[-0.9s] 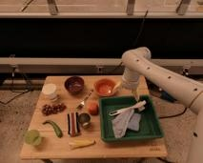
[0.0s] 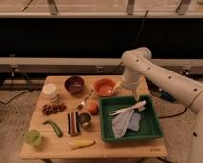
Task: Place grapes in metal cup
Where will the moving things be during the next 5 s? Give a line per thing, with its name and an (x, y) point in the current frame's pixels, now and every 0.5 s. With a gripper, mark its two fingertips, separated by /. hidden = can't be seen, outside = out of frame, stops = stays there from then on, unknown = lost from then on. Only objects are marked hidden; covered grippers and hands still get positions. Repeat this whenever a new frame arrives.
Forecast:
robot's right gripper: (136, 102)/(114, 96) (136, 102)/(114, 96) (136, 102)/(114, 96) (136, 102)/(114, 95) (121, 99)/(100, 95) (99, 98)/(78, 98) (84, 99)/(64, 103) (75, 103)/(55, 109) (71, 106)/(51, 113) (70, 106)/(51, 112) (65, 109)/(55, 112)

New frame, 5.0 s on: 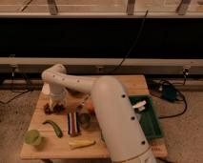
bunch of red grapes: (54, 109) (57, 107) (59, 105) (63, 100) (74, 96) (84, 101) (85, 109) (84, 115) (84, 118) (86, 119) (87, 120)
robot's right gripper: (65, 109)/(55, 112) (62, 110)/(60, 110) (63, 105)/(61, 106) (66, 98)/(64, 98) (77, 95)/(75, 95) (88, 98)/(87, 98) (90, 108)/(89, 109) (90, 114)/(86, 116) (94, 113)/(78, 120) (96, 112)/(74, 122) (94, 112)/(72, 122)

